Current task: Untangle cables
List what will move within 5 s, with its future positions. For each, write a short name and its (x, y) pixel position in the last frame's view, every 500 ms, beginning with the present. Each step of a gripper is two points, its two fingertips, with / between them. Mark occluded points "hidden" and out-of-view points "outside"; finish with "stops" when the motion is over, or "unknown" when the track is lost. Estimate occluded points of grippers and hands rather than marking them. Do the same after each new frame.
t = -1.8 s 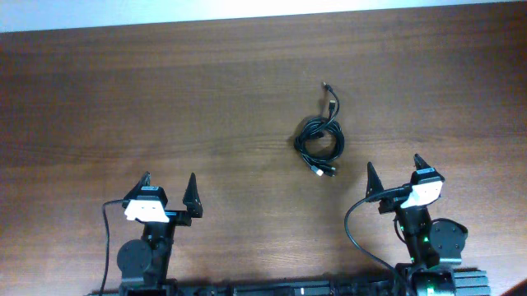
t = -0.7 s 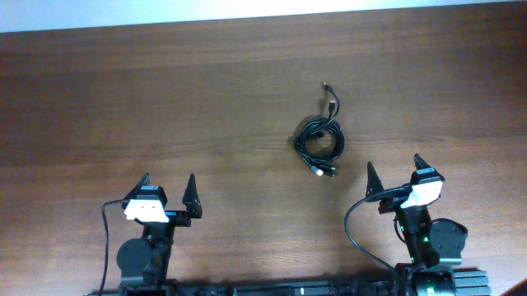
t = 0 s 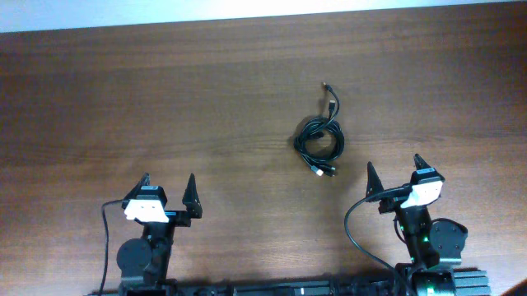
black cable bundle: (320, 138) (320, 138) (320, 138) (321, 139) (321, 139) (293, 151) (267, 156) (254, 154) (250, 153) (248, 154) (247, 157)
robot's left gripper: (149, 176)/(191, 175) (147, 166)/(194, 173) (172, 139)/(214, 146) (260, 139)/(293, 154) (298, 163)/(319, 158) (286, 164)/(286, 164) (235, 156)/(237, 157) (227, 148)/(232, 150) (212, 161)/(247, 141) (220, 182)/(236, 158) (227, 170)/(227, 170)

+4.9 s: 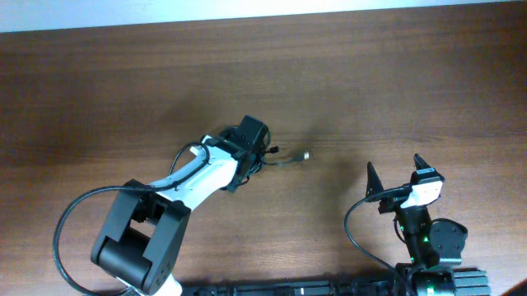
black cable bundle: (246, 155) (249, 168) (252, 182) (259, 191) (267, 198) (273, 203) (274, 203) (268, 195) (261, 185) (254, 169) (265, 175)
robot's left gripper: (229, 174)/(232, 169) (206, 153)/(207, 153) (226, 166)/(226, 167) (245, 169)/(246, 170) (256, 174)/(256, 175) (265, 179)/(266, 180) (267, 180)/(268, 181) (271, 178)/(271, 179) (245, 161)/(246, 161) (231, 156)/(232, 156) (229, 162)/(263, 176)
robot's right gripper: (370, 163)/(412, 156) (370, 163)/(412, 156) (351, 174)/(372, 167) (342, 190)/(352, 175) (339, 148)/(347, 142) (295, 168)/(300, 165) (283, 170)/(284, 170) (275, 181)/(275, 182) (279, 161)/(294, 157) (269, 173)/(279, 169) (274, 169)/(276, 169)

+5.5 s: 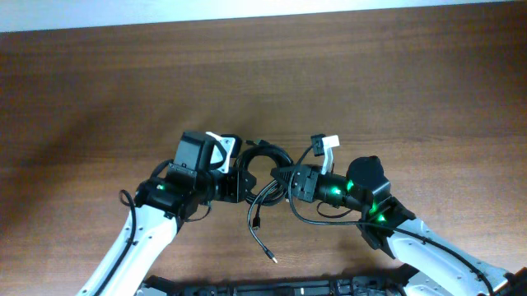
black cable bundle: (266, 178) (259, 174) (250, 169) (250, 173) (244, 173) (223, 167) (220, 166) (218, 164) stops
robot's left gripper: (239, 181)/(253, 183) (235, 172)/(235, 171) (233, 170)/(233, 169) (229, 170)/(230, 170) (229, 173)/(229, 173) (193, 167)/(194, 167) (194, 170)/(194, 170) (196, 171)/(197, 170) (197, 171)/(198, 170) (201, 168)/(201, 168) (192, 166)/(193, 166)
robot's right gripper: (273, 172)/(275, 172) (271, 179)/(286, 179) (272, 184)/(292, 186) (272, 185)/(293, 188) (272, 185)/(293, 188) (272, 182)/(292, 185) (260, 174)/(269, 165) (233, 219)/(240, 206) (227, 204)/(241, 190) (222, 223)/(227, 218) (221, 202)/(221, 202)

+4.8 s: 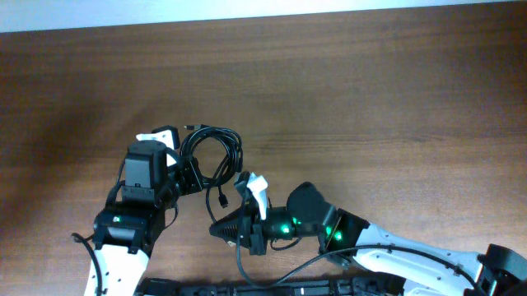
black cable bundle: (212, 160) (228, 163) (245, 169) (248, 165) (236, 152) (237, 149) (249, 153) (241, 154) (253, 178) (267, 194) (263, 169)
robot's left gripper: (192, 164)/(192, 164) (208, 167)/(208, 167) (229, 173)/(229, 173) (249, 174)/(250, 174) (219, 158)/(220, 158) (226, 161)/(226, 160) (244, 169)/(244, 168) (223, 159)/(223, 159) (236, 182)/(236, 182) (251, 193)/(251, 193) (227, 184)/(238, 180)
robot's right gripper: (211, 230)/(211, 230) (239, 178)/(239, 178) (246, 164)/(246, 164) (253, 160)/(261, 164) (286, 148)/(304, 162) (252, 175)/(274, 169) (263, 162)/(271, 160) (269, 173)/(296, 166) (291, 170)/(319, 163) (275, 186)/(275, 186) (277, 167)/(278, 167)

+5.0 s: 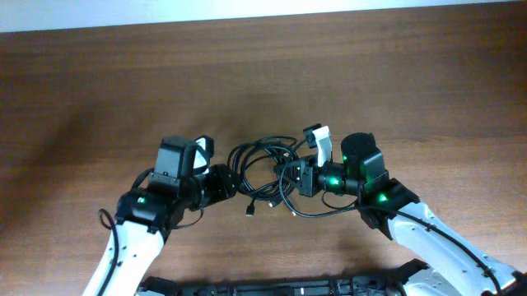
black cable bundle: (263, 169) (266, 166) (267, 168) (264, 165) (254, 160) (252, 157) (250, 155) (254, 157) (256, 165) (260, 169) (242, 172)
robot's left gripper: (227, 184)/(238, 180) (229, 176)/(245, 173) (246, 181)/(259, 179) (245, 176)/(246, 176) (226, 174)/(227, 174) (228, 177)/(229, 176) (231, 177)/(232, 177) (243, 180)/(244, 180) (239, 180)/(240, 180) (241, 175)/(242, 175) (205, 169)/(231, 176)
robot's right gripper: (277, 167)/(278, 167) (279, 164)/(279, 164) (279, 164)/(280, 164) (282, 167)/(290, 162) (260, 203)/(274, 195) (265, 191)/(266, 191) (252, 192)/(253, 192) (257, 176)/(258, 176) (278, 164)/(289, 159) (288, 174)/(294, 170) (306, 146)/(306, 146)

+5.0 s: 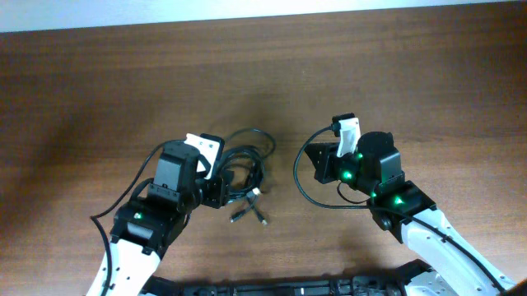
black cable bundle: (242, 172) (242, 170) (242, 170) (241, 157) (243, 147) (269, 147) (289, 163) (293, 169) stops
robot's left gripper: (205, 169)/(231, 176) (211, 171)/(238, 167) (217, 152)/(235, 159) (225, 145)/(225, 145) (225, 125)/(225, 125) (211, 121)/(211, 121) (105, 110)/(105, 110) (212, 120)/(221, 118) (252, 150)/(276, 149) (247, 149)/(268, 149) (233, 147)/(255, 145)
robot's right gripper: (306, 146)/(306, 146) (309, 166)/(315, 166) (309, 167)/(316, 166) (306, 169)/(314, 168) (247, 183)/(262, 173) (306, 145)/(306, 145) (377, 141)/(377, 141) (334, 116)/(359, 118) (291, 170)/(317, 164) (298, 162)/(313, 166) (271, 165)/(286, 168)

